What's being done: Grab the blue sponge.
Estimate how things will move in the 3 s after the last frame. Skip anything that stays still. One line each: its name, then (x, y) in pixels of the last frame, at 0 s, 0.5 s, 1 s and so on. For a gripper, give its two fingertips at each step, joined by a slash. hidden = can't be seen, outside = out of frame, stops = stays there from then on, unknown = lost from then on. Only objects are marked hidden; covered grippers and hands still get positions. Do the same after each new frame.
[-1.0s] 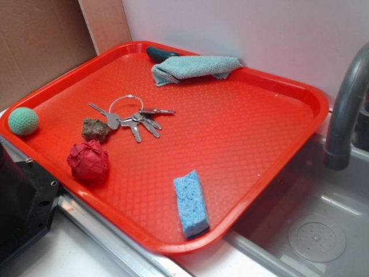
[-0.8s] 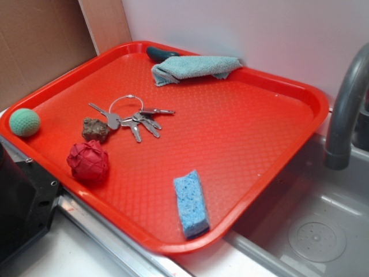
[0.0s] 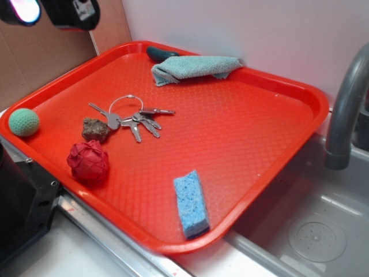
blue sponge: (191, 204) (191, 204) (191, 204) (189, 206) (186, 210) (165, 197) (130, 100)
robot's right gripper: (40, 21)/(84, 21) (94, 78)/(147, 78) (163, 157)/(221, 164) (177, 193)/(234, 200) (177, 200)/(220, 201) (167, 193)/(196, 200) (154, 91)/(170, 108)

